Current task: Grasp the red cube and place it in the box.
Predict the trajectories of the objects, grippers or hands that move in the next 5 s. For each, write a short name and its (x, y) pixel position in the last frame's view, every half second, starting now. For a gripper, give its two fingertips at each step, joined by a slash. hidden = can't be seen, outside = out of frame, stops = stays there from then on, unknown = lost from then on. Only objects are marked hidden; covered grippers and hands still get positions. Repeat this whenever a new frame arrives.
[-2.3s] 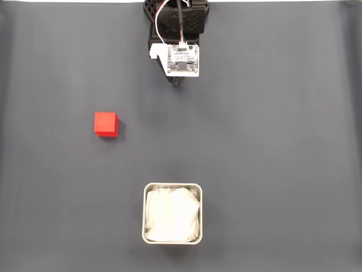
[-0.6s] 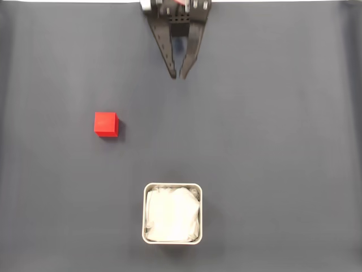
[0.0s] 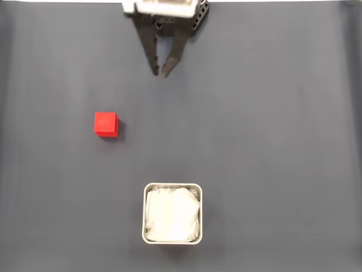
black robot gripper: (157, 75)/(164, 78) (130, 83)/(142, 90) (103, 91)/(119, 102) (84, 99)/(106, 115) (77, 107)/(108, 127) (76, 112)/(111, 132) (82, 112)/(119, 131) (85, 114)/(123, 133) (87, 118)/(128, 135) (91, 121)/(132, 137) (93, 123)/(134, 139)

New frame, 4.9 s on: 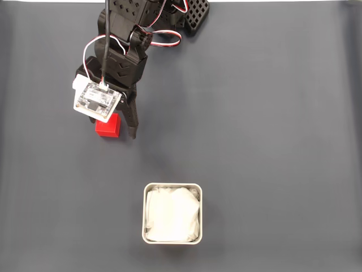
red cube: (108, 125) (108, 125) (109, 125) (109, 125) (109, 125) (109, 125) (112, 132) (124, 146) (146, 160) (166, 176) (175, 192)
black robot gripper: (93, 123)/(134, 138) (94, 123)/(135, 138) (96, 123)/(137, 136) (98, 123)/(132, 134) (98, 123)/(121, 133) (98, 123)/(121, 134) (101, 129)/(125, 139) (112, 145)/(139, 154) (132, 161)/(162, 168) (151, 177)/(182, 183) (160, 194)/(192, 198)

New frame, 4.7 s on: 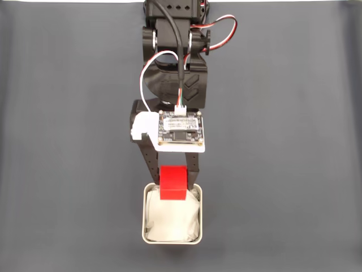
red cube: (173, 182) (177, 198) (177, 202) (176, 205) (176, 207) (175, 221) (176, 212) stops
black robot gripper: (158, 184)/(189, 189) (162, 200)/(193, 205) (162, 204)/(193, 208) (161, 207)/(192, 212) (162, 209)/(193, 214) (157, 214)/(214, 211) (155, 216)/(223, 210) (154, 216)/(221, 212) (156, 190)/(177, 192) (161, 149)/(169, 152) (166, 107)/(173, 110)

